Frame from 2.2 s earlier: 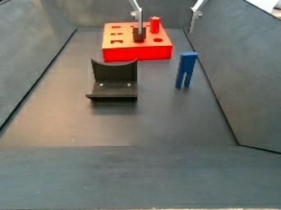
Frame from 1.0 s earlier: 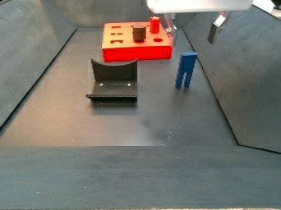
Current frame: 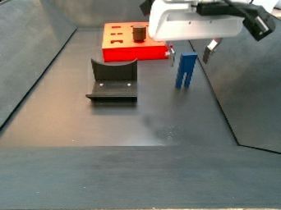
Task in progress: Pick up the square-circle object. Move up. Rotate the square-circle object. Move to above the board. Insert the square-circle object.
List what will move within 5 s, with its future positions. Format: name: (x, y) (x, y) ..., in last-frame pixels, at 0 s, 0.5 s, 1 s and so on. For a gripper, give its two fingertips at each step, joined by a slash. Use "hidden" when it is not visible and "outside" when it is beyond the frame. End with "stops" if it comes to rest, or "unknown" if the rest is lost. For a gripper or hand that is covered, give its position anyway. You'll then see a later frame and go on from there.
blue two-legged square-circle peg: (186, 69) (186, 69) (186, 68) (186, 68) (187, 58) (187, 39) (183, 16) (184, 2) (185, 3) stops
gripper: (173, 65)/(203, 62) (173, 70)/(202, 67) (180, 68)/(193, 67) (180, 67)/(193, 66) (182, 60)/(195, 59) (180, 40)/(195, 40) (174, 14)/(191, 14) outside outside/(194, 0) outside/(193, 1) outside/(192, 2)

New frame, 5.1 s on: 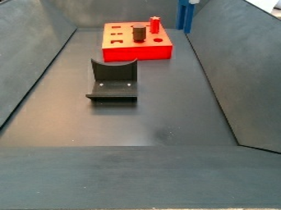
blue two-legged square-circle peg: (186, 4) (186, 4) (187, 5) (186, 5) (186, 5) (185, 5) (184, 14) (182, 26) (180, 38) (177, 58) (175, 70)
gripper: outside/(191, 2) outside/(188, 2) outside/(185, 2) outside/(182, 1) outside/(179, 1) outside/(177, 0) outside (193, 9)/(175, 9) (188, 34)/(172, 34) (183, 56)/(169, 57) (186, 68)/(161, 69)

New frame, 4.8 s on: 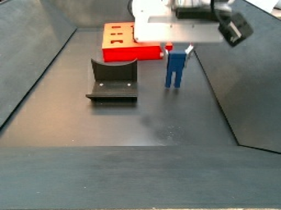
gripper: (181, 66)/(168, 66) (189, 63)/(158, 63) (195, 43)/(161, 42) (193, 39)/(162, 43) (189, 37)/(166, 46) (184, 36)/(171, 48) (179, 35)/(178, 49) (173, 34)/(184, 49) (168, 35)/(190, 48) (164, 36)/(194, 46) (161, 38)/(196, 44)

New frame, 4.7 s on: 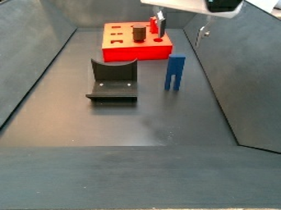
blue two-legged square-circle peg: (175, 71) (175, 71) (175, 71) (175, 71) (176, 71) (184, 51) (195, 24) (208, 0) hidden hidden hidden
gripper: (163, 37)/(195, 46) (161, 39)/(196, 43) (162, 44)/(196, 44) (160, 64)/(192, 64) (169, 69)/(182, 69) (176, 51)/(191, 50) (185, 24)/(202, 24) outside outside outside outside

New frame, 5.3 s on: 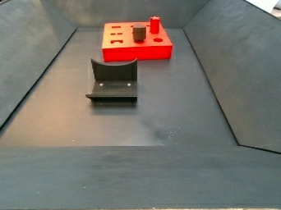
blue two-legged square-circle peg: hidden hidden hidden hidden hidden (154, 1) (152, 3) (151, 7) (151, 10) (151, 12) (152, 14)
gripper: outside outside outside outside outside outside (145, 3)/(155, 2) (144, 7)/(153, 7) (145, 9)/(155, 8) stops

